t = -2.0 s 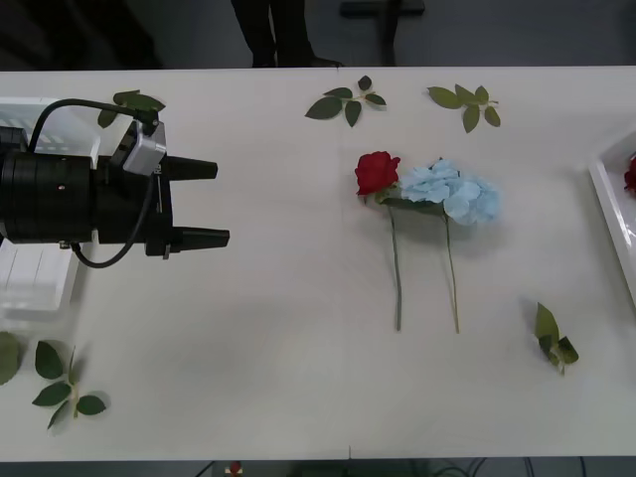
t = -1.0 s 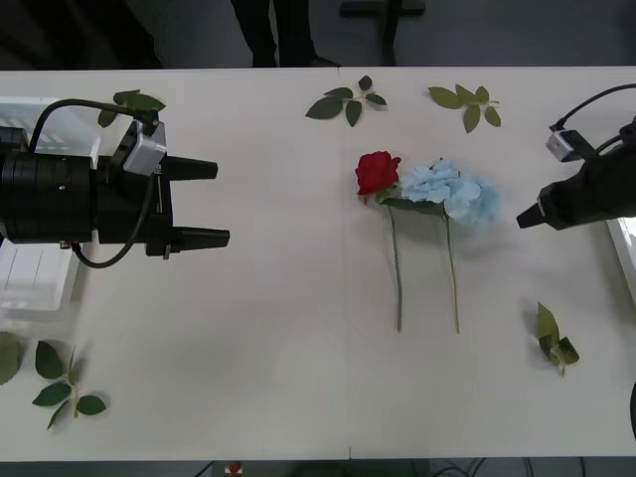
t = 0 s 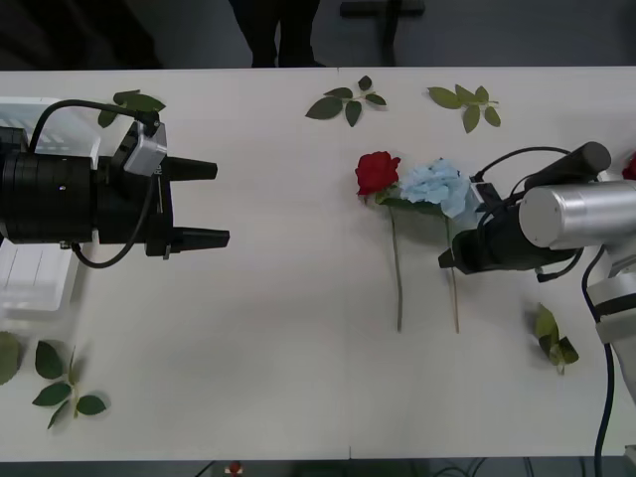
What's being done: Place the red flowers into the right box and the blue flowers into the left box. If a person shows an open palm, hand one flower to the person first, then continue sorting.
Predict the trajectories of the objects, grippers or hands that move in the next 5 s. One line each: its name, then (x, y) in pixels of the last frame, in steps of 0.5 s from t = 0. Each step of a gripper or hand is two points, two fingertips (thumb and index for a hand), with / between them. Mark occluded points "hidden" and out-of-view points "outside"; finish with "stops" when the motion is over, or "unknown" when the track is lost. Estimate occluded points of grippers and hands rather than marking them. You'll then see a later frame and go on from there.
light blue hydrangea with stem: (446, 221) (445, 222) (447, 223) (459, 210) (439, 160) (419, 111) (410, 91) (410, 91) (410, 91) (412, 94) (372, 81)
robot's left gripper: (226, 234)/(216, 174) (226, 234)/(216, 174) (226, 234)/(216, 174) (226, 234)/(216, 174) (226, 234)/(216, 174) (237, 236)/(226, 178) (337, 297)/(323, 244) (413, 286)/(385, 236) (439, 253)/(415, 223) (425, 235)/(425, 234) (395, 221)/(395, 221)
robot's right gripper: (443, 260)/(488, 254) (436, 265)/(479, 255) (457, 261)/(463, 259) (469, 248)/(470, 248) (460, 196)/(460, 196) (397, 174)/(397, 174) (395, 170)/(395, 170) (394, 169)/(394, 169) (394, 169)/(394, 169) (394, 169)/(394, 169) (392, 177)/(396, 163)

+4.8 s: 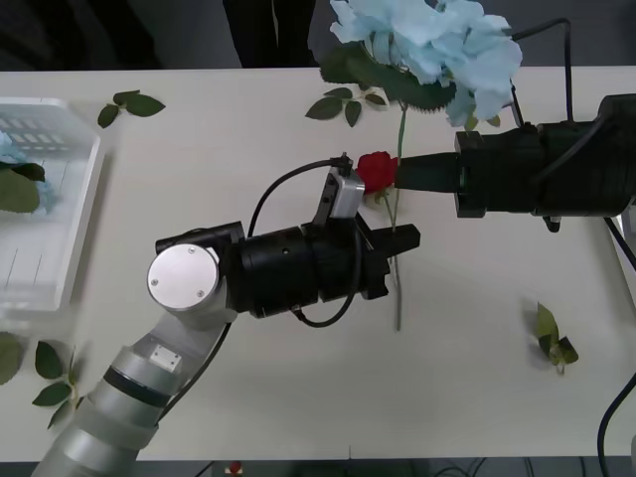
light blue hydrangea with stem: (415, 97) (306, 58) (128, 60) (22, 62) hidden hidden (10, 189) stops
red rose with stem: (383, 217) (383, 217) (383, 217) (383, 217) (383, 217) (383, 217) (383, 217) (385, 217) (397, 198) (412, 171) hidden
human hand: outside outside outside outside outside outside (248, 159)/(294, 185) (258, 170)/(302, 192) (260, 172)/(303, 194) (285, 151)/(325, 175) (352, 101)/(384, 132)
robot's left gripper: (417, 233)/(416, 233) (334, 189)/(333, 189) (121, 158)/(121, 158) outside outside outside outside stops
robot's right gripper: (393, 172)/(395, 166) (391, 182)/(397, 159) (404, 186)/(420, 161) (419, 196)/(461, 185) (407, 227)/(459, 214) (384, 231)/(434, 221) (372, 235)/(420, 225) (383, 237)/(413, 230) (398, 229)/(399, 229) (460, 131)/(461, 131) outside

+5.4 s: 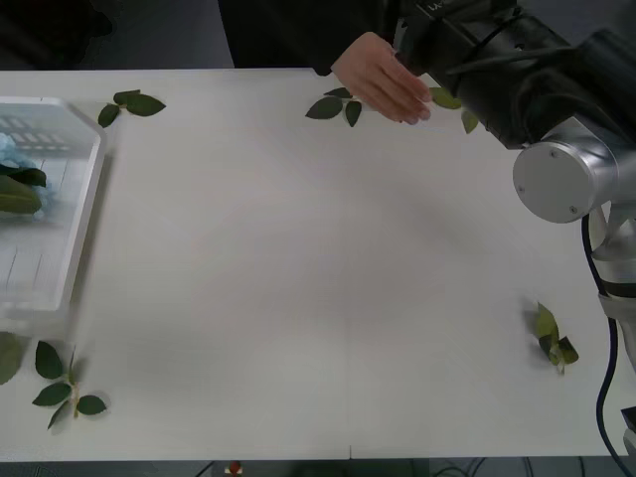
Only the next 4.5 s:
human hand: (405, 62)/(430, 98) (404, 62)/(427, 97) (403, 63)/(423, 95) (386, 35)/(400, 52) (371, 13)/(379, 17) outside outside outside outside outside
robot's left gripper: outside outside outside outside (16, 190)/outside (125, 221)/(100, 183) (220, 207)/(213, 151) (225, 174)/(217, 117) (202, 177)/(198, 114) (213, 207)/(217, 143)
robot's right gripper: outside outside outside outside (455, 51)/(525, 11) (497, 133)/(546, 73) (528, 195)/(551, 126) (562, 215)/(571, 147) (587, 226)/(592, 161) (587, 224)/(591, 159)

